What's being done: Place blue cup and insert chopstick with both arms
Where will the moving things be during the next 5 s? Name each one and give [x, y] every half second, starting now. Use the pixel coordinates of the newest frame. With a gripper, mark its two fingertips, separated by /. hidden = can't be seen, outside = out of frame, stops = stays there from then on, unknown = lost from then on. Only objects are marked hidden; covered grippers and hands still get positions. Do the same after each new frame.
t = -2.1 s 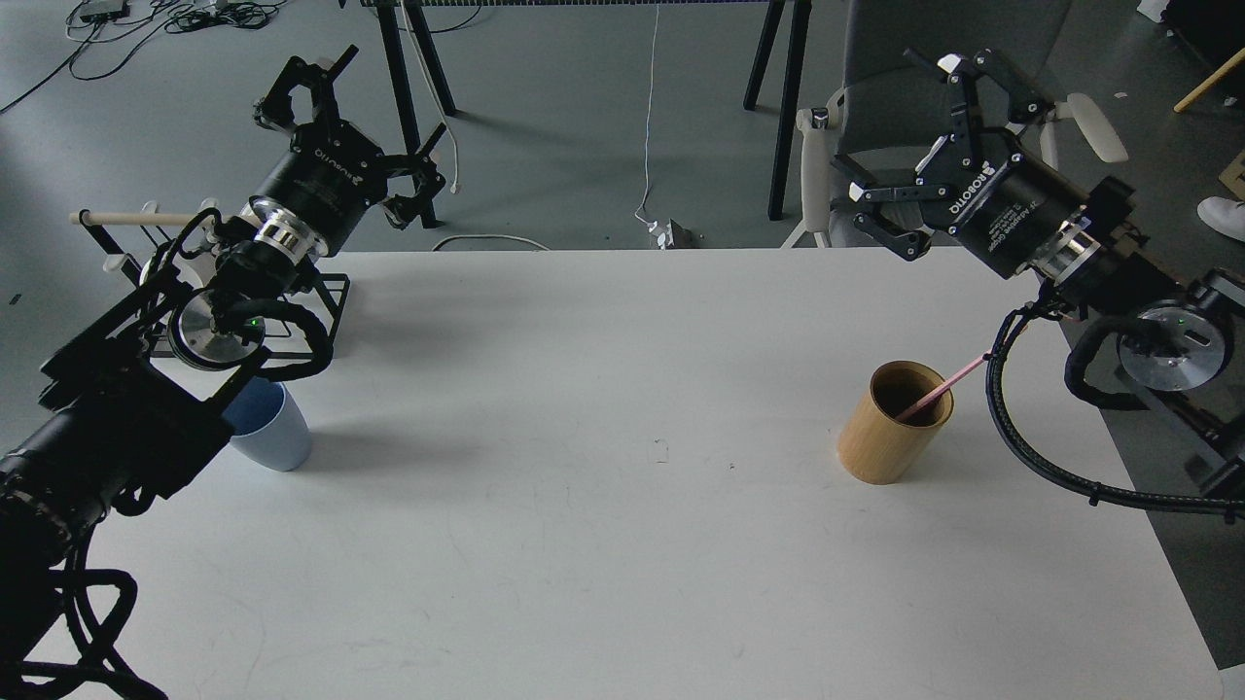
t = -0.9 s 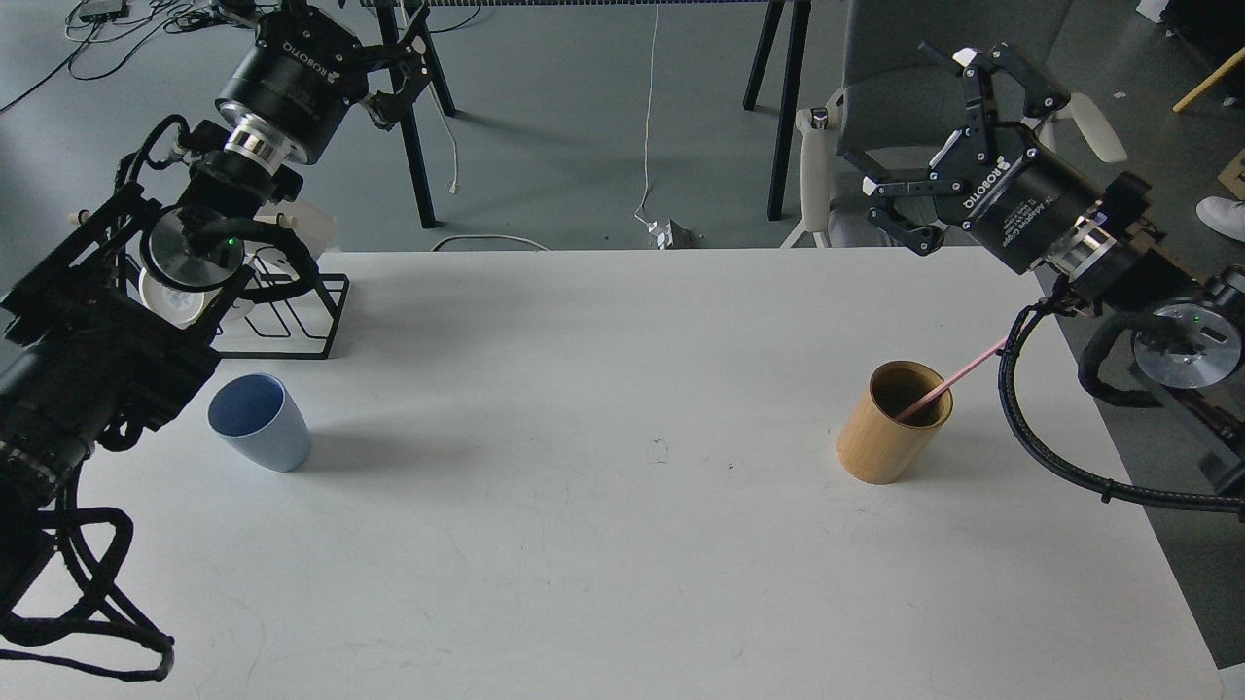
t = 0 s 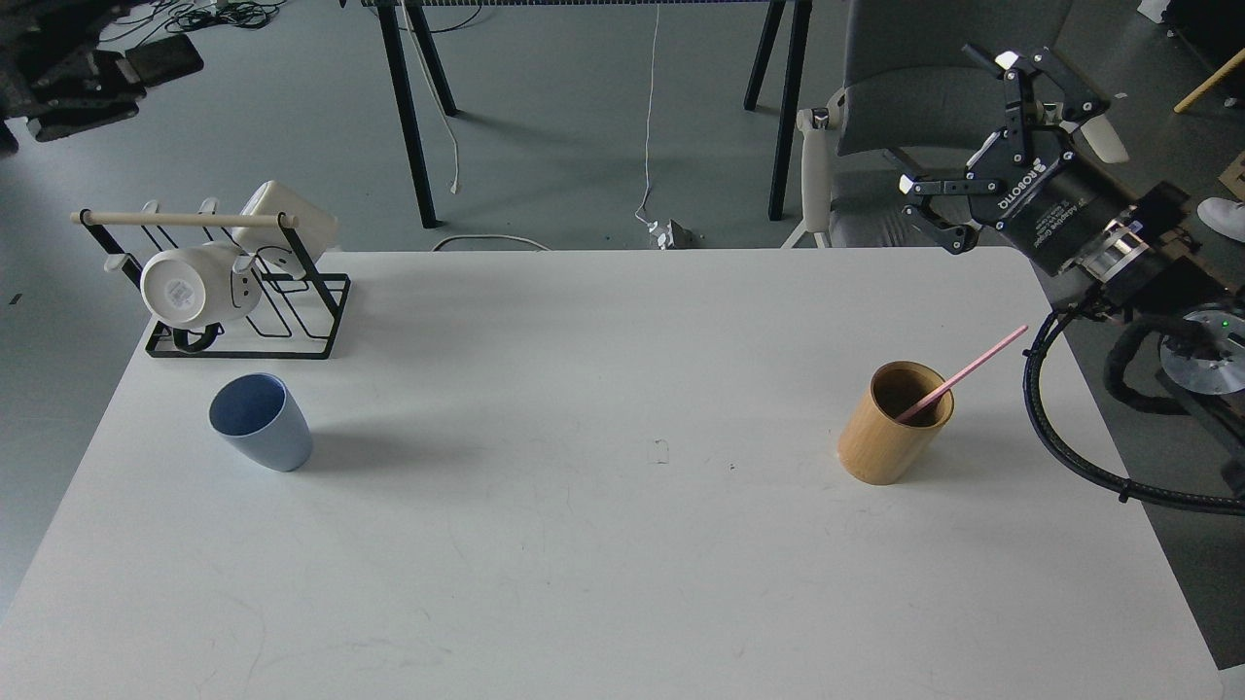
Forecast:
blue cup: [261, 422] [261, 422] [261, 422] [261, 422] [310, 399] [377, 367] [559, 375] [635, 411] [620, 401] [624, 425] [631, 441]
robot's left gripper: outside/[190, 62] [248, 351]/[183, 330] [243, 398]/[178, 379] [235, 405]/[186, 393] [224, 405]/[212, 402] [248, 391]/[246, 391] [587, 360]/[585, 359] [600, 371]/[598, 368] [604, 368]/[602, 363] [621, 414]/[618, 407] [623, 426]/[616, 408]
robot's right gripper: [964, 47]/[889, 143] [982, 64]/[908, 158] [978, 76]/[907, 168] [976, 88]/[906, 178] [975, 105]/[906, 193] [975, 114]/[907, 201] [1101, 63]/[1014, 146] [1112, 78]/[1025, 158] [1109, 87]/[1023, 164] [1107, 92]/[1022, 169] [1100, 99]/[1016, 175]

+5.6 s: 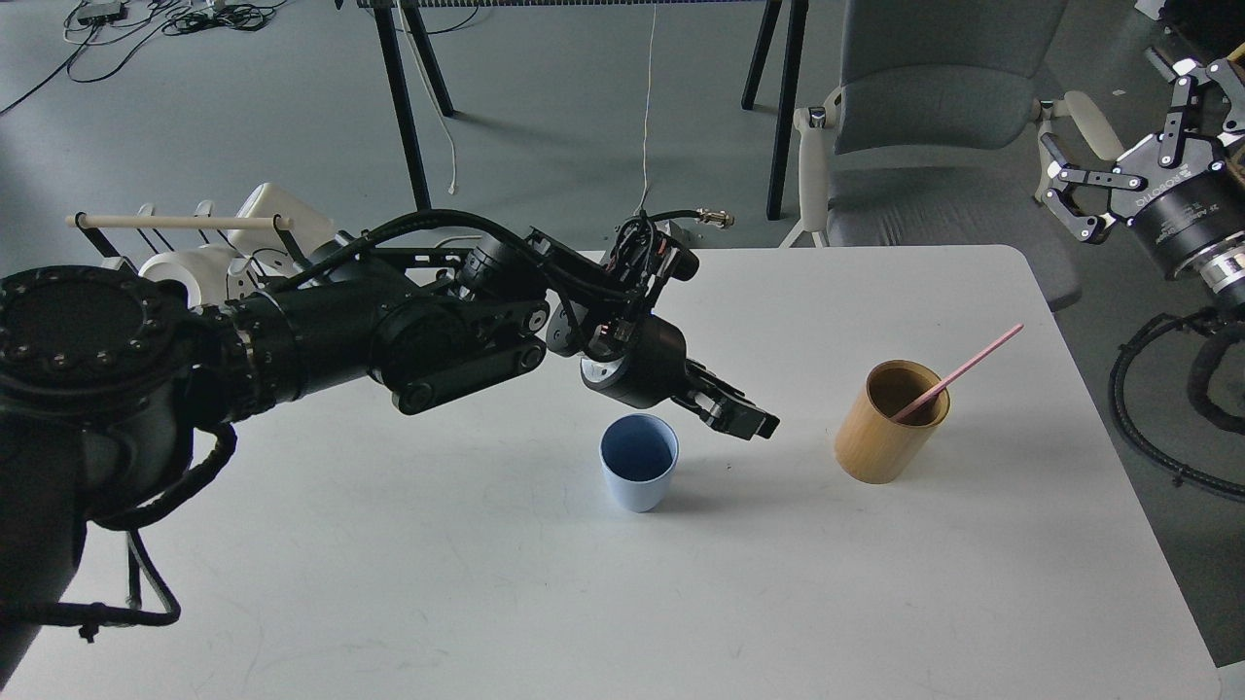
pink chopstick: [941, 387] [941, 387] [941, 387] [941, 387] [941, 387] [941, 387] [941, 387] [941, 387] [942, 387] [948, 379] [986, 334]
robot's left gripper: [767, 427]/[729, 399] [647, 164]/[626, 206] outside/[436, 51] [343, 7]/[421, 88] [352, 51]/[425, 128] [359, 77]/[431, 150] [367, 80]/[439, 153] [365, 84]/[437, 156] [361, 84]/[434, 156] [361, 86]/[435, 158] [365, 95]/[438, 166]
robot's right gripper: [1151, 46]/[1053, 127] outside/[1098, 23] [1169, 52]/[1181, 95] [1059, 281]/[1093, 310] [985, 325]/[1013, 346] [943, 350]/[968, 364] [937, 344]/[960, 352] [938, 351]/[954, 355] [954, 351]/[961, 353] [967, 348]/[968, 348] [1011, 300]/[1011, 300]

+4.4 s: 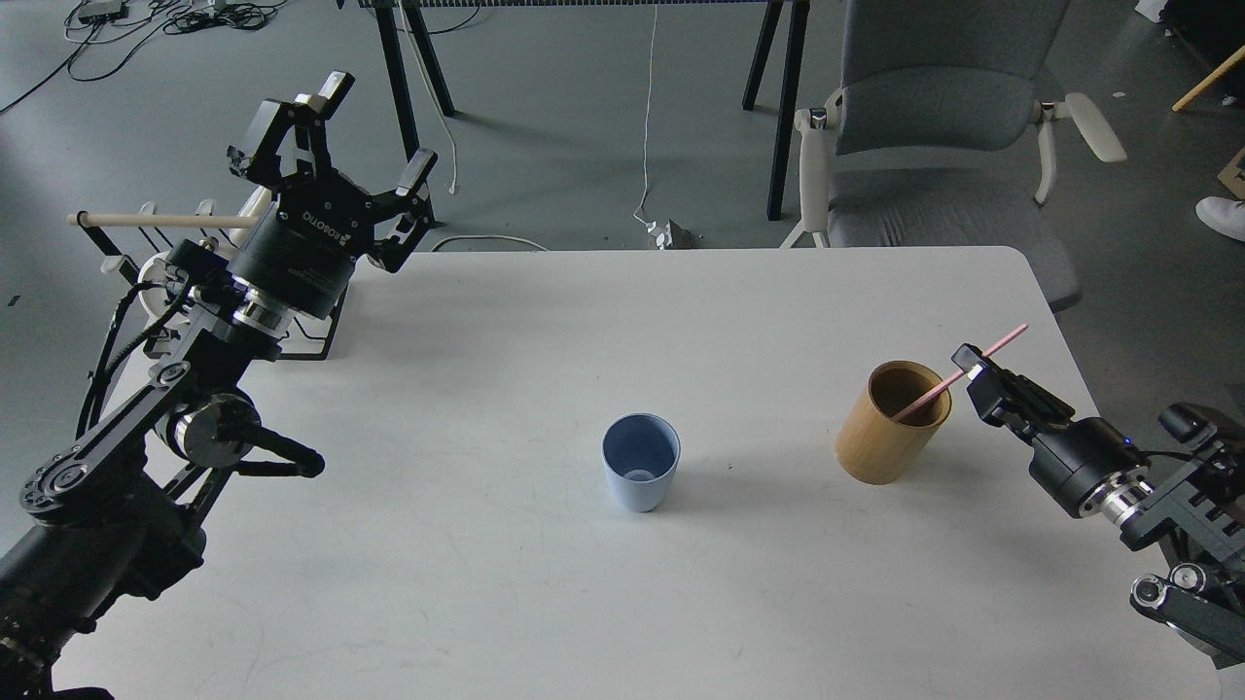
pink chopstick: [943, 385] [969, 352] [1062, 251] [906, 141] [736, 261] [694, 323] [675, 350] [658, 369] [650, 380] [634, 396] [624, 406]
robot's left gripper: [361, 86]/[435, 158] [365, 94]/[437, 165] [370, 114]/[439, 182] [376, 133]/[443, 199] [394, 152]/[461, 215] [394, 155]/[462, 219] [392, 158]/[460, 222] [391, 164]/[458, 227] [392, 164]/[459, 227] [395, 138]/[463, 203] [393, 35]/[469, 110]
robot's right gripper: [962, 351]/[963, 351] [996, 314]/[996, 314] [1095, 198]/[1095, 198] [915, 93]/[915, 93] [716, 226]/[716, 226] [686, 290]/[686, 290] [663, 308]/[663, 308] [647, 332]/[648, 330] [632, 351]/[660, 315] [653, 284]/[697, 273] outside/[894, 47]

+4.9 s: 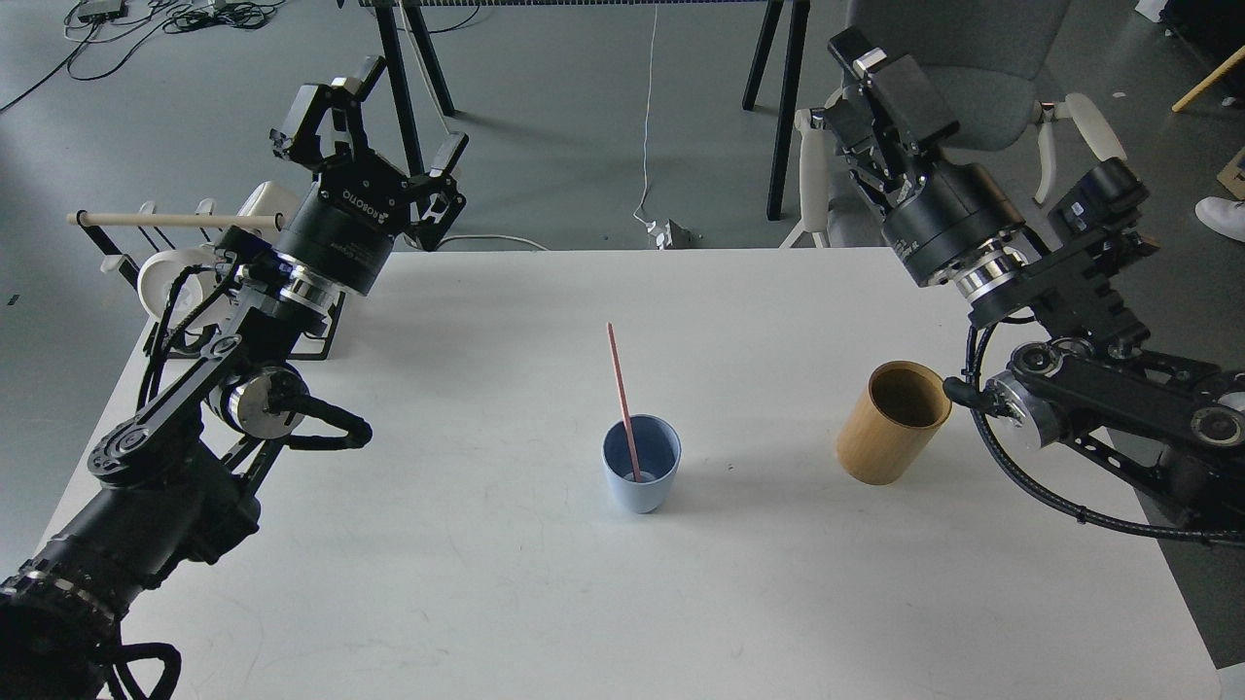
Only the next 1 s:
robot's left gripper: [394, 55]/[468, 128] [349, 13]/[430, 90] [324, 11]/[407, 88]
robot's right gripper: [878, 4]/[856, 80] outside/[900, 77] [913, 37]/[837, 118]

